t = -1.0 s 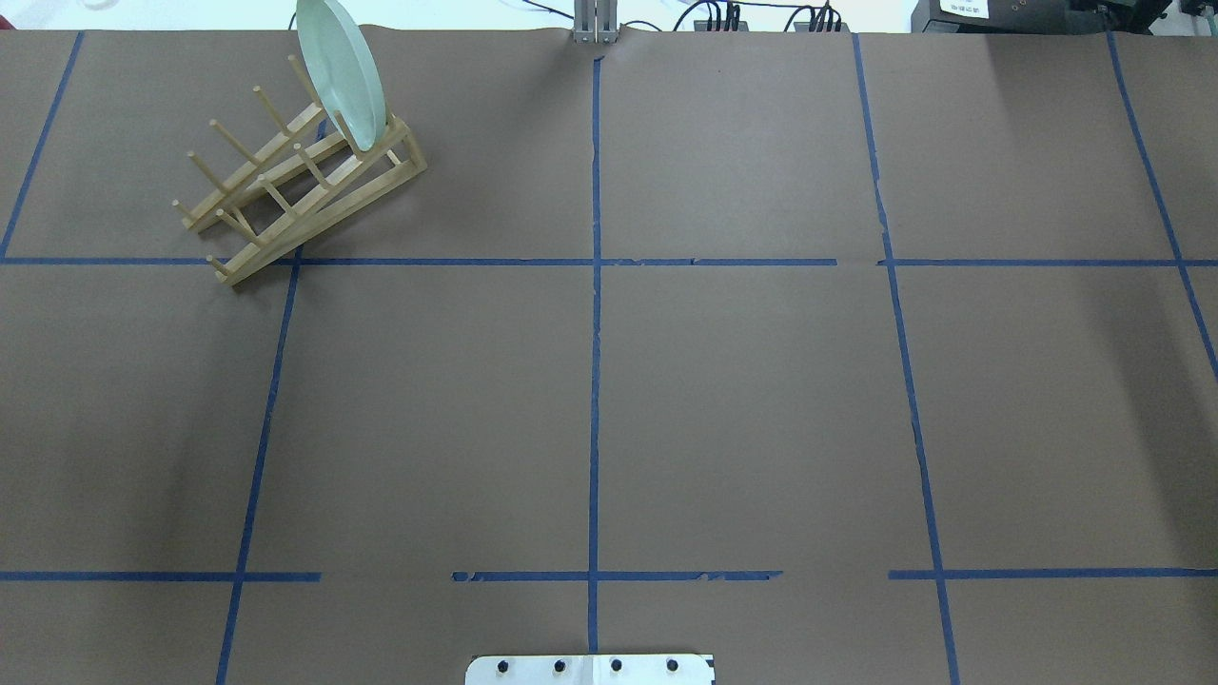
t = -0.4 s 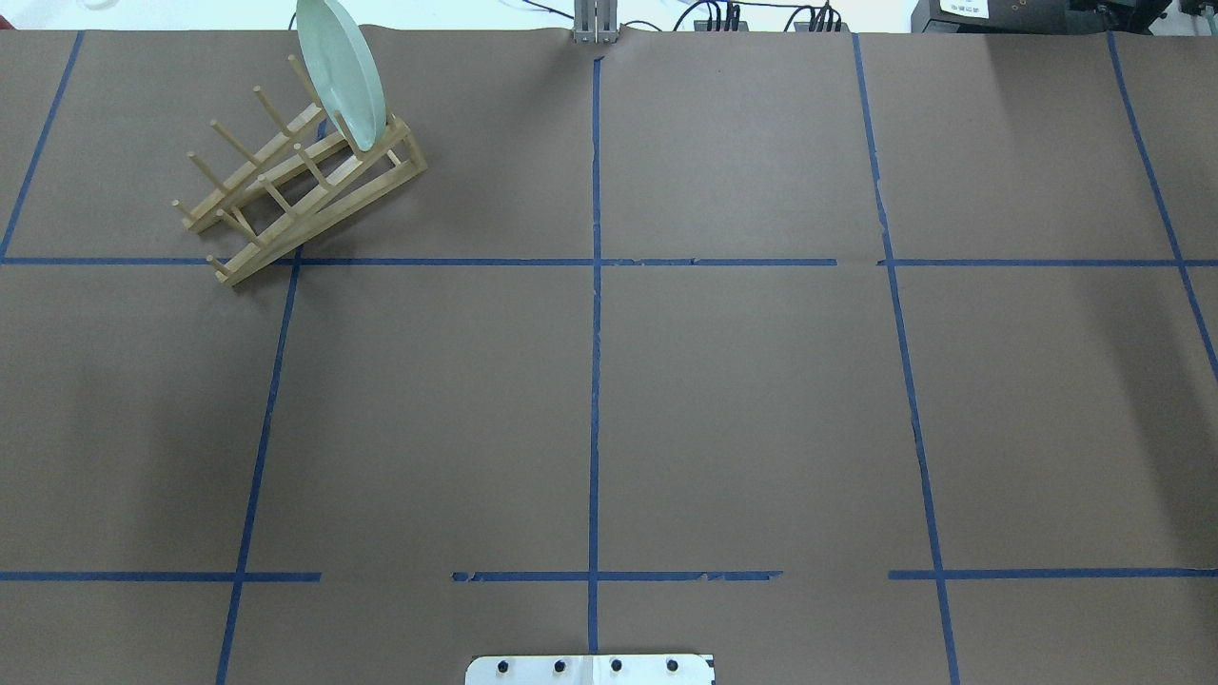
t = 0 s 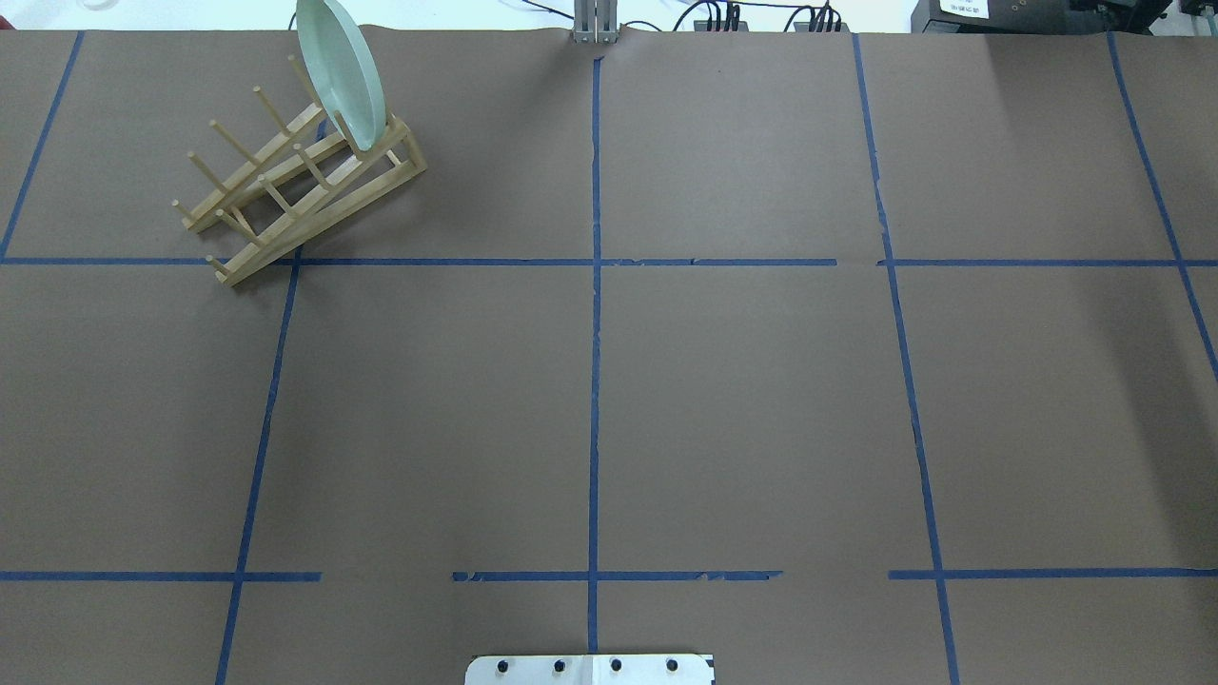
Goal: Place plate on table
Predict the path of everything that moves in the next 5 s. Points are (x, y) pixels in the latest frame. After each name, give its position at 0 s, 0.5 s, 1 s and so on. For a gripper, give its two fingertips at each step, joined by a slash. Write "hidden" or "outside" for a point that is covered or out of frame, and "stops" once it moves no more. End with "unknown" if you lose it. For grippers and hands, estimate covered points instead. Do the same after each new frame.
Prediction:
pale green plate: (341, 70) (341, 70) (341, 70) (341, 70) (341, 70) (340, 70) (333, 65) (293, 16) (280, 0) (273, 2) (351, 108)
black robot gripper: outside outside (181, 27)/(188, 42) (257, 36)/(265, 50) (316, 33)/(316, 49) (356, 22)/(344, 41) (345, 12)/(332, 26) outside outside outside (378, 57)/(351, 61)

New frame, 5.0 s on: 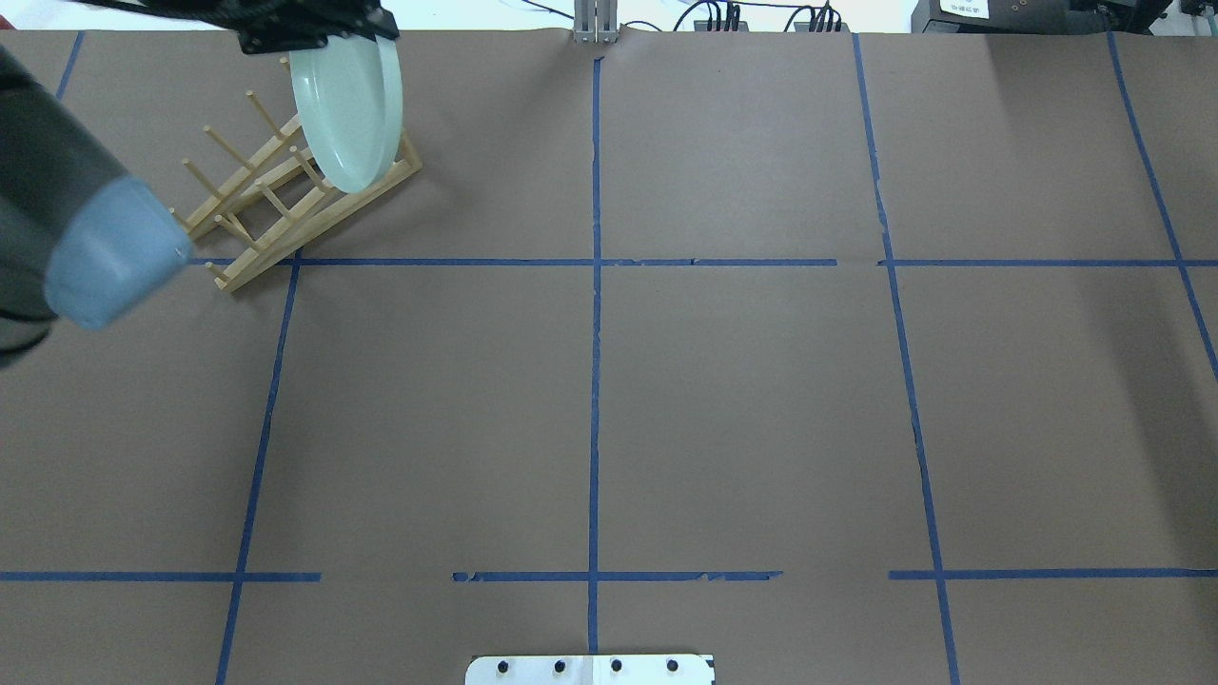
pale green plate: (346, 101) (414, 201) (418, 220) (425, 268) (439, 310) (446, 324) stops
black robot gripper: (373, 46)/(344, 49) (449, 206)/(434, 213) (466, 254)/(456, 263) (478, 306)/(470, 315) (487, 344)/(480, 353) (483, 324)/(469, 339) (391, 192)/(370, 211) outside outside outside outside

